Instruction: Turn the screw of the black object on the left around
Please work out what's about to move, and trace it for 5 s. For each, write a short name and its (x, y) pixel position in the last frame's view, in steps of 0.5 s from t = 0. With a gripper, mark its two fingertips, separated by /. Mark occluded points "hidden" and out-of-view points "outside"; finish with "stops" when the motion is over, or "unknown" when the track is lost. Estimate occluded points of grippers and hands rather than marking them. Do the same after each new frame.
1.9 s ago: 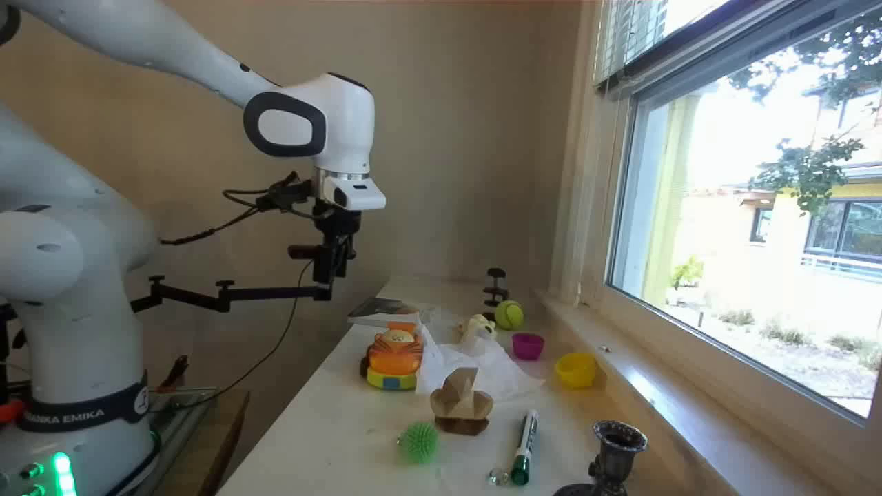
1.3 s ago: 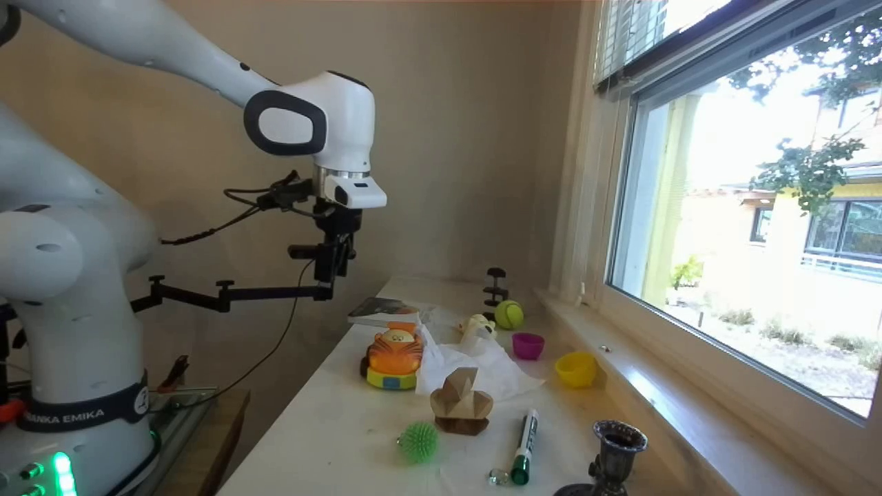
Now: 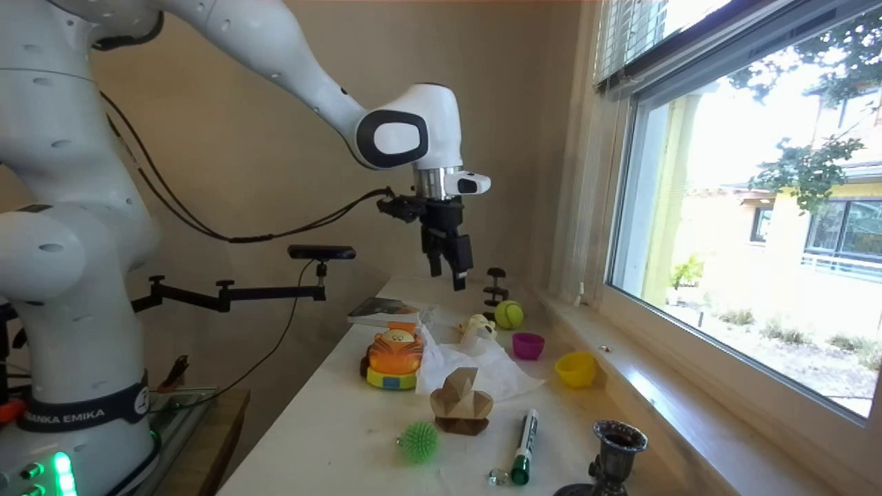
gripper: (458, 290)/(437, 277) (485, 288)/(459, 276) (496, 284)/(469, 274) (505, 276)/(476, 266) (511, 282)/(481, 271) (514, 283)/(485, 273) (506, 280)/(490, 274) (497, 279)/(486, 274) (490, 277)/(480, 274) stops

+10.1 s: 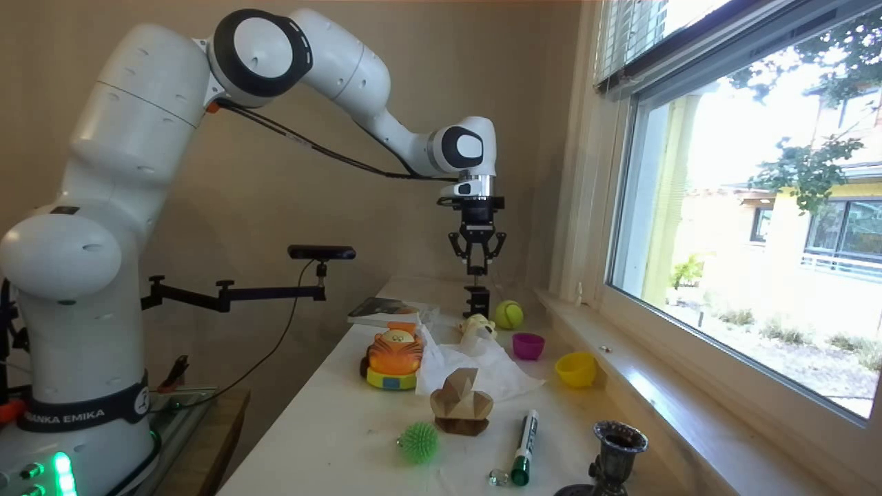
gripper: (472, 275)/(486, 275) (472, 274)/(486, 275) (463, 267)/(477, 267) (462, 266)/(477, 266) (461, 269)/(476, 269) (458, 272)/(479, 273) (449, 267)/(484, 268) (423, 252)/(458, 257) (411, 232)/(446, 237) (407, 230)/(436, 233) (408, 235)/(428, 233)

